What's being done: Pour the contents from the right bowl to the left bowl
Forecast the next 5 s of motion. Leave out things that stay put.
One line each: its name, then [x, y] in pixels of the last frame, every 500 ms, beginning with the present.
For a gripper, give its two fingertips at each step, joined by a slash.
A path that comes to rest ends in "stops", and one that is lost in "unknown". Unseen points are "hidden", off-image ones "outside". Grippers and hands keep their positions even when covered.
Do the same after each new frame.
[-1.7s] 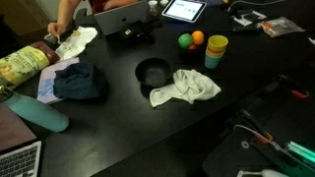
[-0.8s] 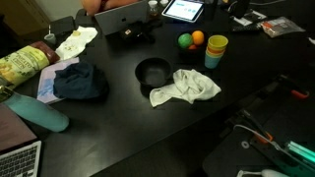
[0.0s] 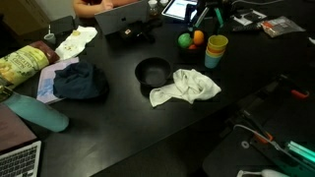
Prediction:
black bowl: [191, 44] [191, 44] [191, 44] [191, 44] [191, 44] [191, 44] [190, 44] [187, 42] [182, 39] [178, 36] [174, 31]
green round fruit: [186, 41] [186, 41] [186, 41] [186, 41] [186, 41] [186, 41] [184, 41] [181, 39] [176, 35] [172, 32] [167, 28]
orange fruit: [198, 38] [198, 38] [198, 38] [198, 38] [198, 38] [198, 38] [196, 38] [193, 36] [189, 33] [185, 30] [181, 24]
red strawberry: [192, 47] [192, 47] [192, 47] [192, 47] [192, 47] [192, 47] [191, 47] [187, 46] [181, 43] [176, 40] [172, 37]
gripper: [215, 35]/[193, 38] [215, 41]/[195, 43] [224, 30]/[203, 33] [222, 23]/[201, 27] [217, 30]/[198, 33] [215, 40]/[197, 42] [209, 44]/[199, 44] [204, 43]/[203, 43] [201, 39]/[199, 39] [198, 33]/[196, 33] [194, 25]/[193, 25]

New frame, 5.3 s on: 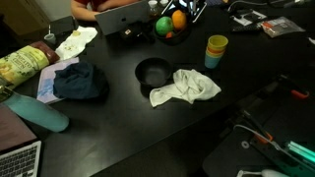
black bowl: [172, 28] [167, 34] [171, 28] [170, 32] [167, 38] [164, 41] [161, 40] [160, 41] [160, 42] hidden hidden
green round fruit: [164, 26] [159, 33] [162, 30] [160, 35] [157, 42] [155, 45] [151, 44] hidden hidden hidden [158, 75]
orange fruit: [179, 20] [172, 25] [175, 21] [173, 27] [170, 33] [167, 37] [163, 37] hidden hidden hidden hidden
red strawberry: [170, 35] [166, 43] [173, 40] [171, 45] [169, 50] [167, 53] [163, 52] [161, 54] [161, 56] hidden [146, 77]
gripper: [193, 18]/[191, 19] [186, 23]/[184, 24] [189, 6]/[188, 7] [183, 12]/[182, 14] [177, 15]/[176, 17] [173, 19]/[172, 21] [169, 23]/[168, 25] [165, 7]/[164, 9] [164, 22]/[163, 24] stops

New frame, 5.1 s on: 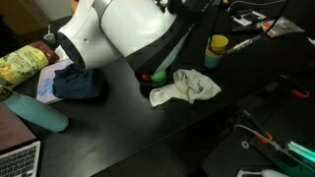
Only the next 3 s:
black bowl: hidden [165, 39] [167, 38] [170, 38] [172, 37] [172, 42] [172, 45]
orange fruit: hidden [142, 72] [143, 74] [145, 76] [146, 78] stops
red strawberry: [146, 77] [146, 73] [147, 71] stops
gripper: [164, 21]/[163, 23] [168, 18]/[167, 19] [171, 11]/[169, 12] [178, 17]/[177, 18] [189, 24]/[187, 25] [189, 36]/[187, 36] [190, 40]/[186, 41]

